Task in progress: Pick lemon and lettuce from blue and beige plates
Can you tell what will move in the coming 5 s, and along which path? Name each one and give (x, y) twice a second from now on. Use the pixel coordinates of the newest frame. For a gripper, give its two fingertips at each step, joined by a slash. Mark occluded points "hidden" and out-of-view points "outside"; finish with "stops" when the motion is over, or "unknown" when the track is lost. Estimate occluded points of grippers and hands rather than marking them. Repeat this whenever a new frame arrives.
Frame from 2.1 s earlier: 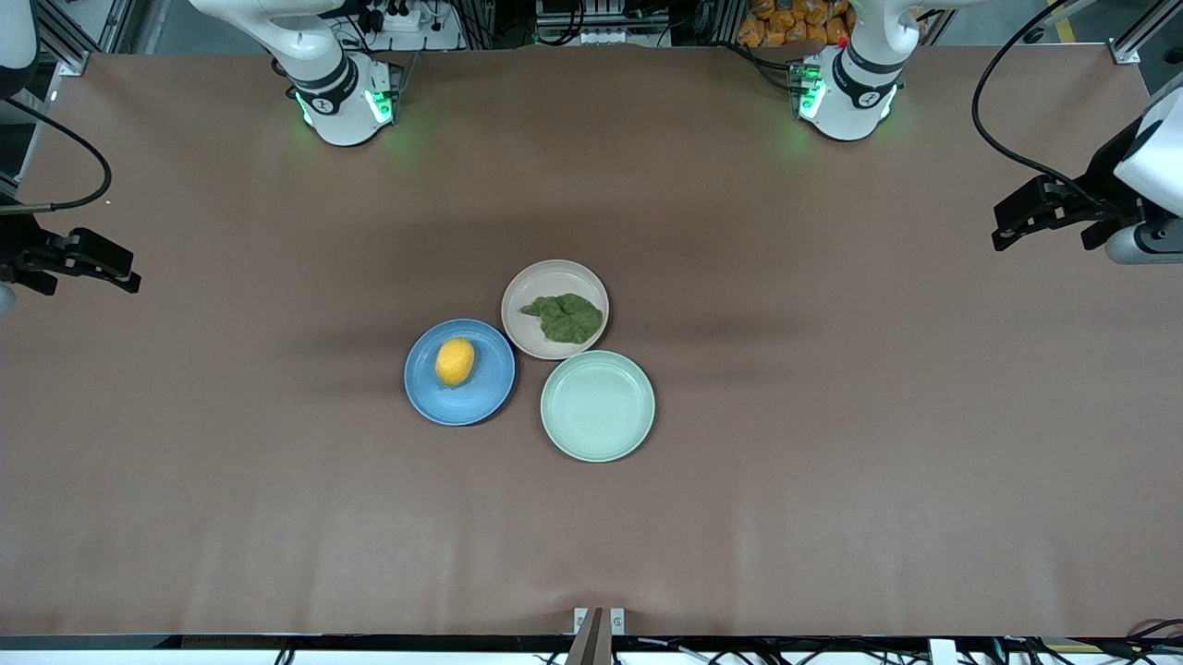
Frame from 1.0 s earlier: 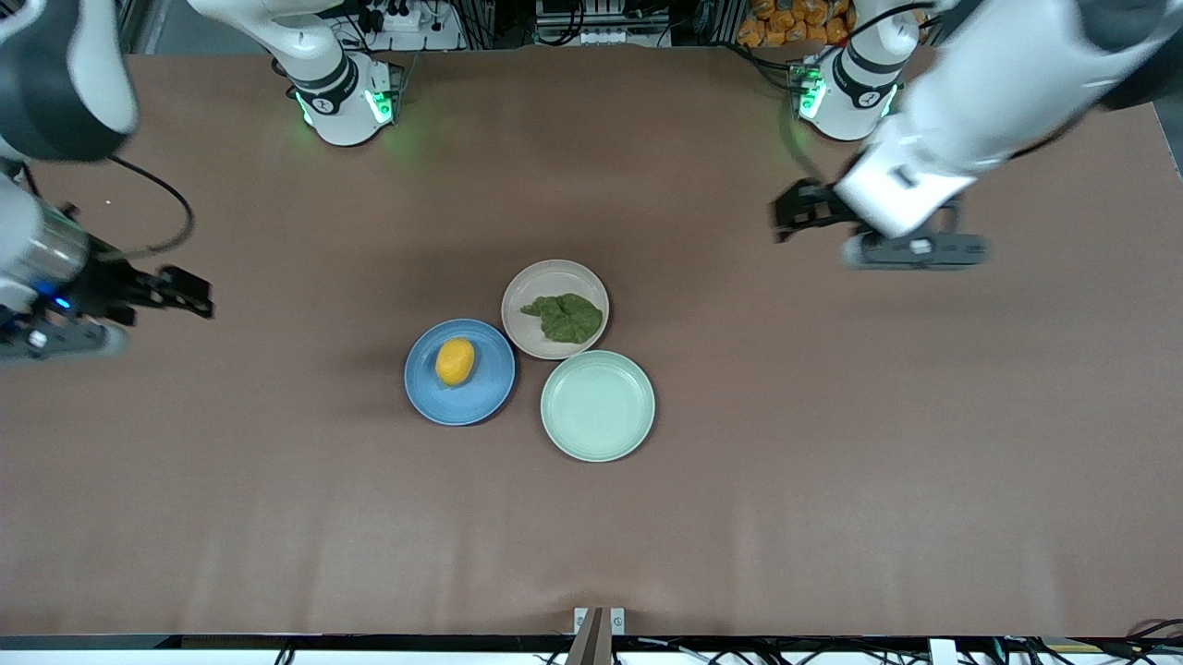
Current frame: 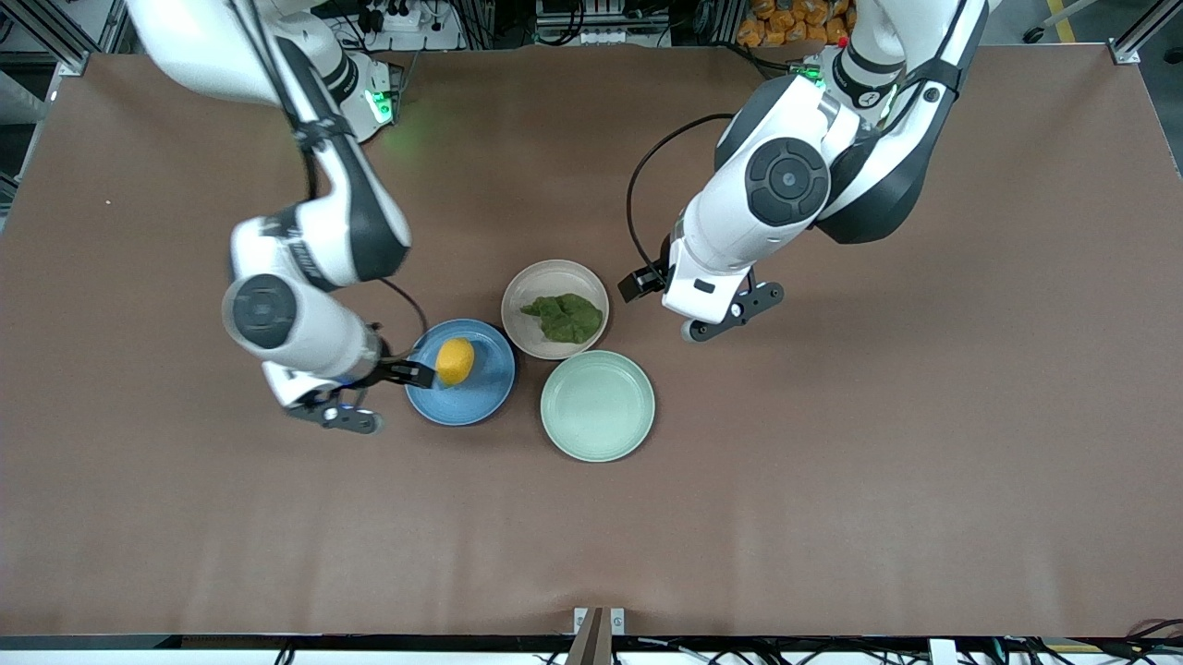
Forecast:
yellow lemon: (455, 362) (455, 362) (455, 361) (456, 361) (450, 360) (389, 359) (328, 359) (301, 360) stops
green lettuce leaf: (564, 318) (564, 318) (564, 318) (564, 318) (564, 318) (563, 319) (562, 319) (564, 324) (569, 331) (589, 343) (653, 365)
robot's left gripper: (634, 292)/(687, 266) (632, 294)/(675, 279) (590, 301)/(640, 280) (556, 305)/(601, 281) (548, 322)/(586, 295) (539, 325)/(574, 297) (545, 324)/(574, 301) (555, 316)/(563, 310) (558, 319)/(558, 318) (574, 331)/(575, 330) (644, 351)/(645, 350)
robot's right gripper: (368, 369)/(422, 381) (415, 364)/(463, 379) (421, 366)/(469, 378) (425, 363)/(473, 372) (436, 368)/(466, 373) (434, 371)/(465, 376) (330, 374)/(363, 373) (273, 368)/(304, 368) (272, 367)/(302, 369) (257, 373)/(304, 376) (192, 360)/(250, 363)

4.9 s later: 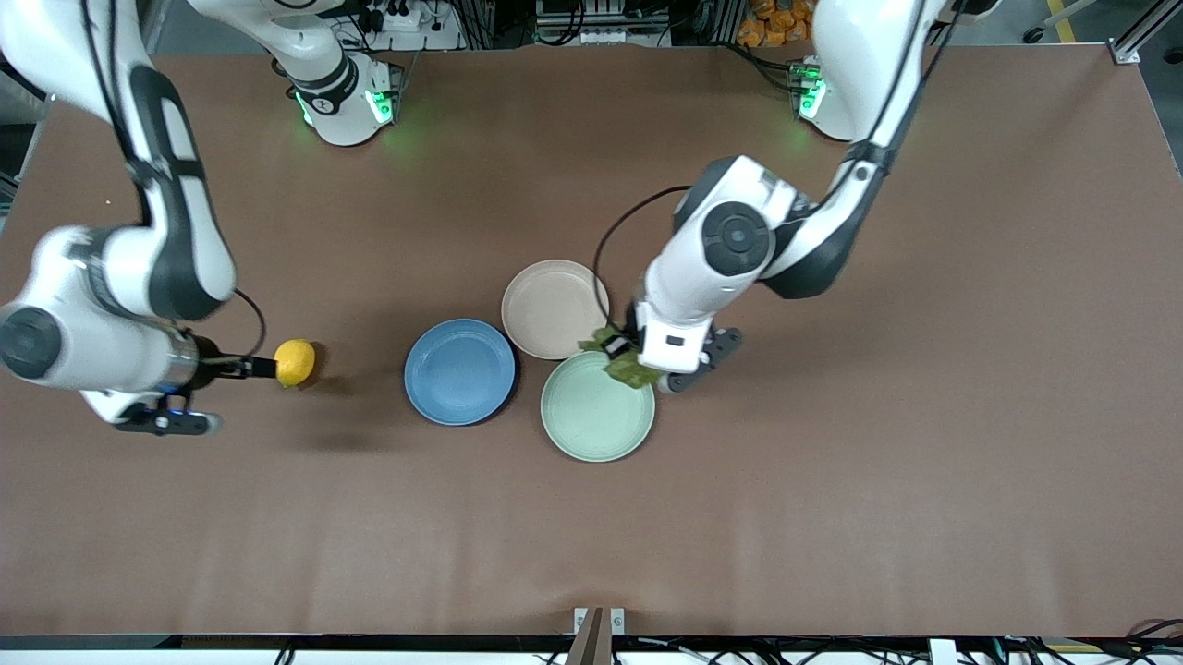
green lettuce leaf: (625, 358) (725, 381) (814, 390) (854, 382) (851, 387) stops
robot's left gripper: (622, 346)/(623, 345) (719, 365)/(720, 365) (817, 377)/(819, 377) (863, 373)/(864, 373) (862, 371)/(871, 371) (868, 382)/(919, 382) (919, 329)/(991, 329) (963, 284)/(1042, 282) (966, 270)/(1046, 268) (968, 263)/(1048, 261) (970, 255)/(1049, 253)
robot's right gripper: (216, 368)/(271, 370) (132, 318)/(197, 320) (71, 269)/(140, 273) (70, 255)/(141, 259) (62, 255)/(135, 259) (50, 255)/(125, 260) (39, 259)/(115, 264) stops

